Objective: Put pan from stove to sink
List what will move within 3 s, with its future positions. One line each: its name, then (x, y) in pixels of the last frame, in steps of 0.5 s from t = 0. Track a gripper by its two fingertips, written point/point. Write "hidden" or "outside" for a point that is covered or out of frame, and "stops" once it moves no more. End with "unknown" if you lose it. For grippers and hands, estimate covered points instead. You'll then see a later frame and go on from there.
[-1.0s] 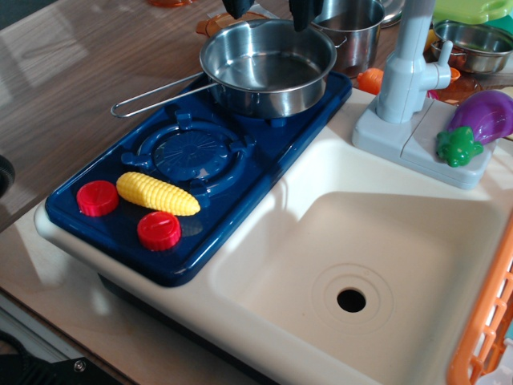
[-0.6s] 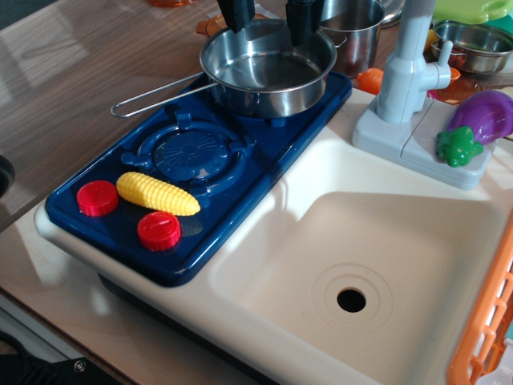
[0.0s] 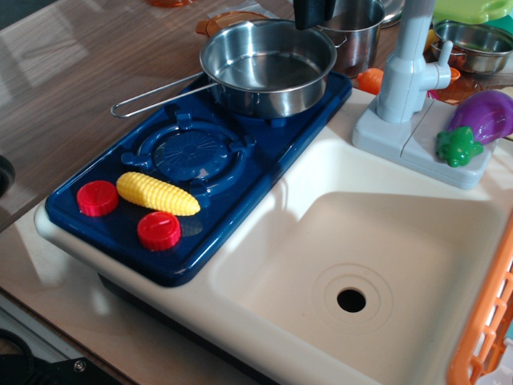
steel pan with wire handle: (265, 69) (267, 69) (279, 70) (293, 67) (307, 64) (344, 91) (411, 141)
black robot gripper: (269, 0)/(306, 28) (277, 9)/(308, 40) (278, 30)/(303, 59) (272, 31)/(293, 50) (266, 32)/(282, 41) (289, 53)/(305, 60) (337, 98)/(353, 104)

